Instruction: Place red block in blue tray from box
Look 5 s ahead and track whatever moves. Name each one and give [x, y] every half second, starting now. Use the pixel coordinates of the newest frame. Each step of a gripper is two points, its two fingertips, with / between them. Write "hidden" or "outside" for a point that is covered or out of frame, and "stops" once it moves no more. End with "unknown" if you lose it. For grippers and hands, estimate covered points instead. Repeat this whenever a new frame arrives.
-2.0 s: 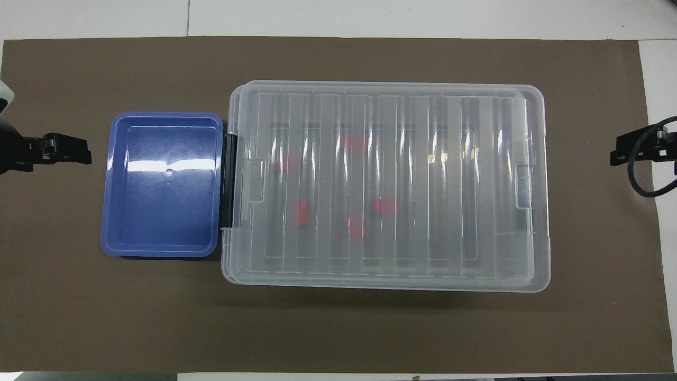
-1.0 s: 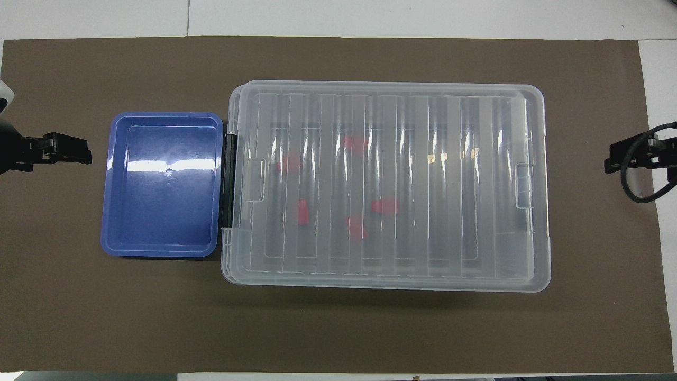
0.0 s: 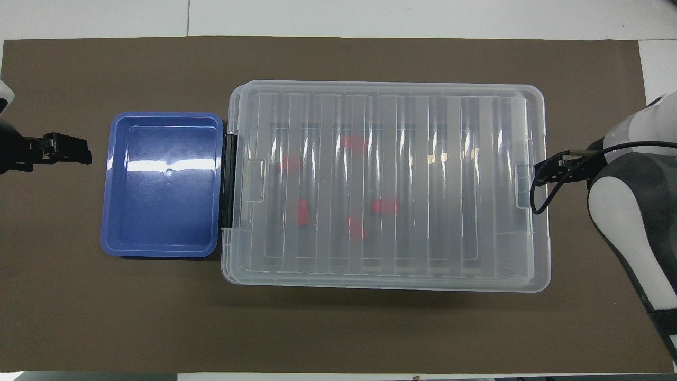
clear plastic box lid: [389, 185] [389, 185] [394, 185] [405, 185] [423, 185] [437, 185] [454, 186] [471, 186] [484, 186] [489, 187] [492, 187]
robot's left gripper: [82, 155]/[26, 163] [82, 155]/[26, 163] [81, 161]/[25, 169] [83, 162]/[27, 169] [103, 163]/[47, 167] [169, 171]/[114, 173] [220, 180]/[165, 181] [261, 188]/[210, 192] [293, 195]/[247, 200] [311, 200]/[269, 205] [310, 207]/[270, 211]
robot's right gripper: [587, 184]/[540, 181] [580, 188]/[534, 185] [582, 192]/[536, 189] [594, 192]/[549, 189] [613, 190]/[567, 189] [630, 191]/[585, 192] [648, 193]/[602, 195] [661, 191]/[615, 194] outside/[632, 195] stops

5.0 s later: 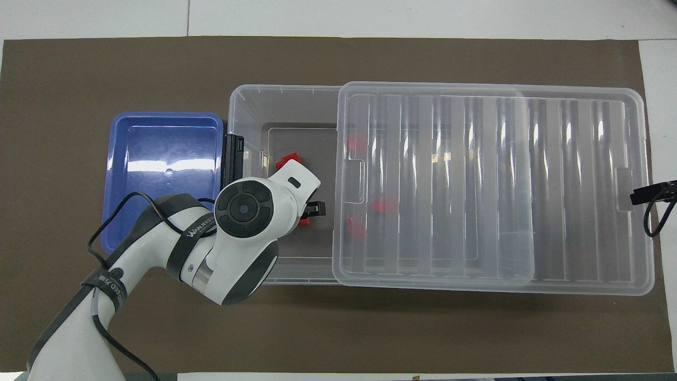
red block: [303, 213] [303, 213] [303, 213] [298, 213] [277, 206] [211, 191] [165, 185] [163, 183] stops
robot's left gripper: [310, 207]/[270, 211] [314, 204]/[278, 208] [313, 204]/[278, 211] [302, 208]/[289, 212] [283, 201]/[267, 204] [223, 188]/[206, 188] [164, 186]/[148, 186] [170, 179]/[156, 180] [173, 177]/[156, 177] [165, 164]/[125, 166] [114, 150]/[62, 153]
robot's right gripper: outside/[636, 198] outside/[641, 196] outside/[629, 181] [661, 182]/[604, 179] [654, 188]/[597, 186] [663, 186]/[605, 182] [676, 183]/[618, 178] stops

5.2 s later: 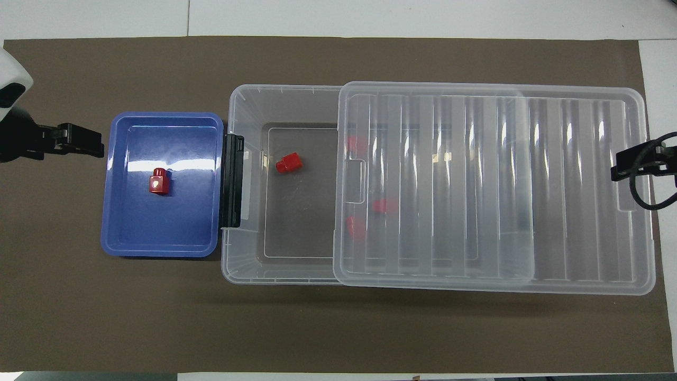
clear plastic box lid: [493, 187] [493, 187] [493, 187] [493, 187] [493, 187] [485, 187] [466, 186] [444, 184] [428, 184] [414, 184] [406, 184]
robot's right gripper: outside/[618, 174] outside/[627, 168] outside/[667, 187] [673, 191]/[672, 191] [655, 195]/[655, 195] [644, 193]/[644, 193] [624, 189]/[624, 189] [598, 186]/[598, 186] [583, 182]/[583, 182] [566, 181]/[566, 181] [559, 181]/[559, 181]

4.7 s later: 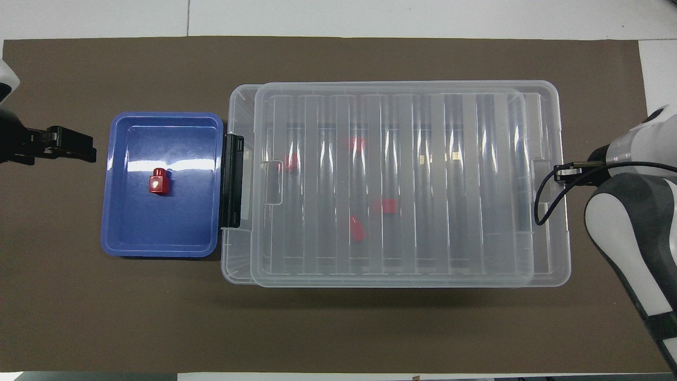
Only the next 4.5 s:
clear plastic box lid: [409, 184] [405, 184] [402, 184] [396, 184] stops
robot's right gripper: [562, 181]/[562, 181] [558, 181]/[558, 181] [556, 181]/[556, 181] [548, 181]/[548, 181] [550, 182]/[549, 182] [590, 181]/[590, 181] [639, 183]/[619, 182] [671, 183]/[613, 176] [665, 182]/[608, 176] [665, 181]/[607, 175]

